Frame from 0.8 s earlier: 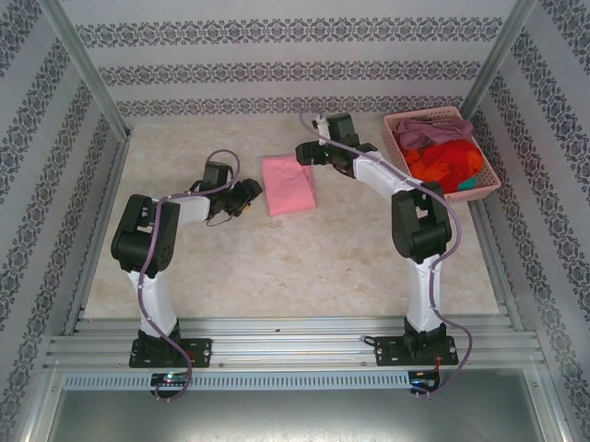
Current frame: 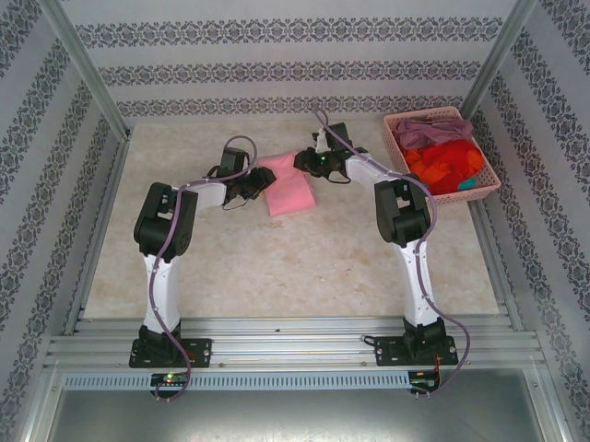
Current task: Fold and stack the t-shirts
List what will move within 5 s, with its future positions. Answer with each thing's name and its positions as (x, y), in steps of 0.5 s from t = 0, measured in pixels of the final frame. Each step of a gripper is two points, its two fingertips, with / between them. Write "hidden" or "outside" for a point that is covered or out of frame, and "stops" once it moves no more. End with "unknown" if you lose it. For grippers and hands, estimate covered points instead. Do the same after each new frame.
folded pink t-shirt: (287, 183) (283, 185) (279, 186) (263, 190) (263, 190) (245, 192) (209, 196) (164, 201) (135, 205) (131, 210) (127, 214)
robot's left gripper: (266, 186)/(273, 180) (264, 187)/(275, 177) (234, 184)/(254, 174) (248, 173)/(272, 169) (276, 182)/(292, 185) (269, 193)/(270, 193) (211, 198)/(211, 198) (159, 200)/(160, 200) (146, 210)/(151, 212) (137, 205)/(160, 211) (172, 198)/(204, 199)
robot's right gripper: (294, 165)/(300, 168) (296, 169)/(309, 176) (290, 183)/(297, 187) (302, 192)/(320, 200) (325, 204)/(345, 210) (319, 200)/(339, 205) (298, 198)/(320, 198) (249, 217)/(270, 202) (248, 218)/(269, 203) (250, 212)/(272, 197) (324, 178)/(355, 172)

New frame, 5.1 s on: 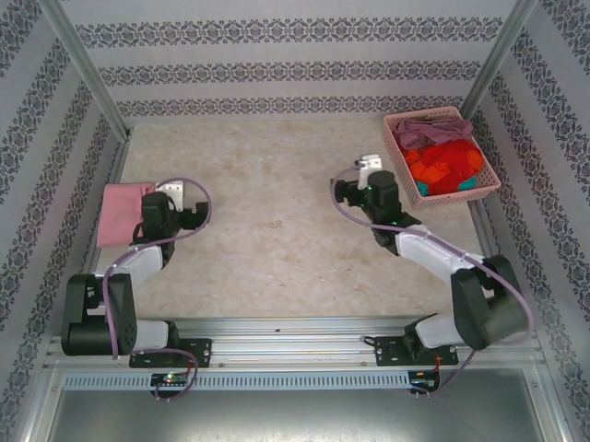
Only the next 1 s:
robot's right gripper: (336, 178)/(368, 174) (386, 187)/(420, 188) (385, 207)/(417, 209)

